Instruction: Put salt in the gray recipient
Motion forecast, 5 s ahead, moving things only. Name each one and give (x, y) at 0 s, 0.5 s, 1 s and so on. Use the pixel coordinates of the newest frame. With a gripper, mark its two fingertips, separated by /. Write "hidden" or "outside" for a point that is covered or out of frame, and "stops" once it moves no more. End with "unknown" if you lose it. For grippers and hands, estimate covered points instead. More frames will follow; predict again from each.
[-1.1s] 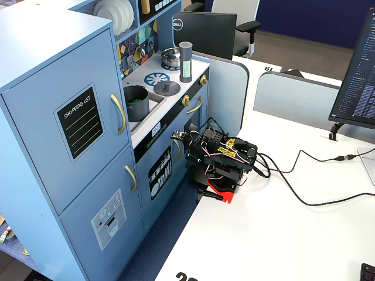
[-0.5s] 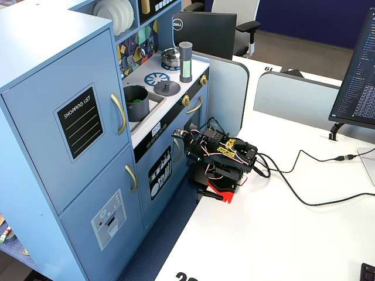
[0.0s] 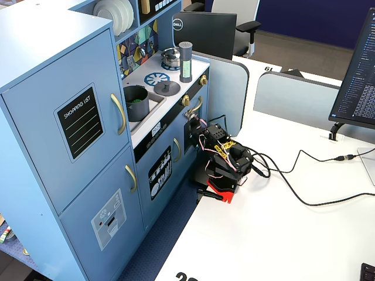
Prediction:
gray salt shaker with green label: (186, 62) (186, 62) (186, 62) (186, 62) (186, 62) (184, 61) (180, 59) (161, 57) (138, 70) (133, 74) (127, 78)
black robot gripper: (191, 143)/(196, 147) (188, 114)/(198, 116) (186, 84)/(200, 85) (181, 70)/(198, 69) (174, 65)/(193, 64) (170, 60)/(188, 60) (170, 56)/(183, 56) (152, 50)/(163, 59) (132, 58)/(137, 76) (127, 62)/(130, 80) (121, 67)/(123, 84)

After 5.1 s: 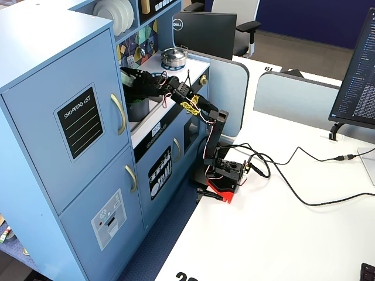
gray salt shaker with green label: (126, 79) (127, 80) (130, 77) (143, 63) (182, 44) (183, 55) (185, 60) stops
black robot gripper: (120, 68)/(121, 85) (123, 71)/(120, 85) (127, 67)/(124, 82) (139, 54)/(142, 68) (172, 43)/(186, 43) (174, 52)/(187, 53) (175, 57)/(189, 59) (176, 58)/(190, 59) (169, 67)/(188, 65) (186, 76)/(195, 77) (177, 137)/(181, 139)

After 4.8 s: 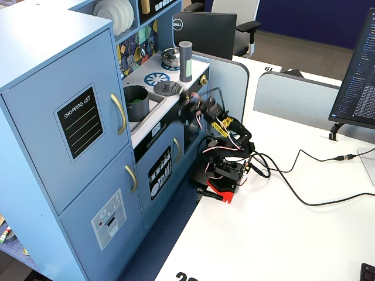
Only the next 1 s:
black robot gripper: (175, 119)/(180, 122) (180, 164)/(183, 165) (187, 167)/(189, 169)

